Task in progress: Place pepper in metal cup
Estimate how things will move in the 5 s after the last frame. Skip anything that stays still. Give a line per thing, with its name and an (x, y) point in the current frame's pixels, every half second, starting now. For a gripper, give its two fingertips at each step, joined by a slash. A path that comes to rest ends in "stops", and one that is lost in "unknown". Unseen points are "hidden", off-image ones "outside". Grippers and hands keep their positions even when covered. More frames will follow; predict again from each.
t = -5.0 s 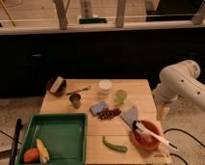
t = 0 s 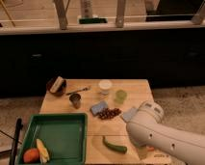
robot's right gripper: (142, 158)/(129, 130) (140, 160)/(127, 132) (138, 163)/(124, 135) outside/(120, 138) outside/(117, 139) outside/(115, 141) outside/(113, 142) outside/(111, 143) outside/(113, 141) outside/(113, 140) (116, 163)/(111, 144)

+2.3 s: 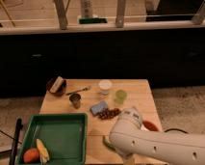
green pepper: (115, 146) (115, 146) (115, 146) (115, 146) (115, 146) (115, 146) (114, 145) (114, 144) (113, 142) (112, 141) (112, 139)
robot's right gripper: outside/(115, 141) outside/(113, 142) outside/(112, 143) outside/(112, 142) outside/(114, 140) outside/(111, 141) (114, 159)/(112, 148) (115, 156)/(114, 154) (118, 153)/(117, 151) (117, 149)/(117, 148) (117, 146)/(117, 144)

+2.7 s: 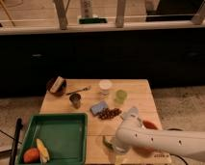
green pepper: (115, 146) (114, 145) (113, 143) (113, 142) (112, 140) (111, 139) (111, 137) (110, 135) (109, 134) (109, 132) (108, 131)
robot's right gripper: (116, 163)/(111, 144) (114, 157)/(113, 152) (117, 155)/(116, 153) (117, 152)/(117, 150) (118, 149)/(117, 147) (117, 144)/(116, 143) (115, 141)/(115, 139) (114, 139)/(113, 137) (112, 136)/(112, 135) (111, 135)/(111, 133) (111, 133)/(111, 131)

